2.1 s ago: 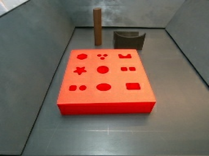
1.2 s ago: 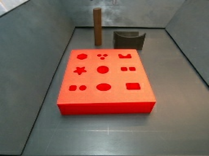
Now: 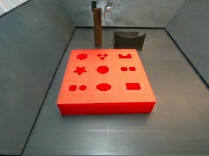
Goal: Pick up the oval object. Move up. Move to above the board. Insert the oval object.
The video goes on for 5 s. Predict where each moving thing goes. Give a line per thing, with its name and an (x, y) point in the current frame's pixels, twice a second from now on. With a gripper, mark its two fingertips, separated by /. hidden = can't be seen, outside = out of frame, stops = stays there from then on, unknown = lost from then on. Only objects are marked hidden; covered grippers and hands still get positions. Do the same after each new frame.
brown oval peg: (98, 27) (98, 27) (98, 26) (97, 24) (95, 14) (88, 7) (86, 3) (90, 5) (98, 9) (101, 12) (99, 14)
gripper: (107, 18)/(96, 12) (103, 17)/(98, 14) (104, 16)/(98, 14) (103, 14)/(98, 12) (101, 1)/outside outside outside outside outside outside outside

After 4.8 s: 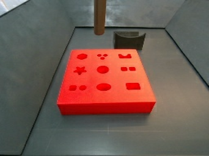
brown oval peg: (100, 13) (99, 15) (97, 17) (97, 21) (102, 31) (102, 41) (113, 47) (115, 50) (112, 52) (106, 55) (101, 58)
gripper: outside outside outside outside (116, 8)/(102, 3) (113, 23)/(102, 17) (124, 30)/(114, 23) (125, 35)/(117, 28) (121, 37)/(114, 29) (116, 44)/(111, 36) (108, 45)/(104, 36)

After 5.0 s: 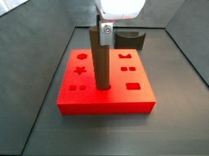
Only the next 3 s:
brown oval peg: (101, 58) (101, 58) (103, 59) (101, 62) (103, 71) (105, 76) (105, 76)
gripper: (108, 45)/(104, 36) (108, 45)/(104, 36) (109, 47)/(105, 38) (107, 50)/(103, 41) (111, 60)/(107, 51) (112, 68)/(108, 59) (112, 68)/(108, 58)

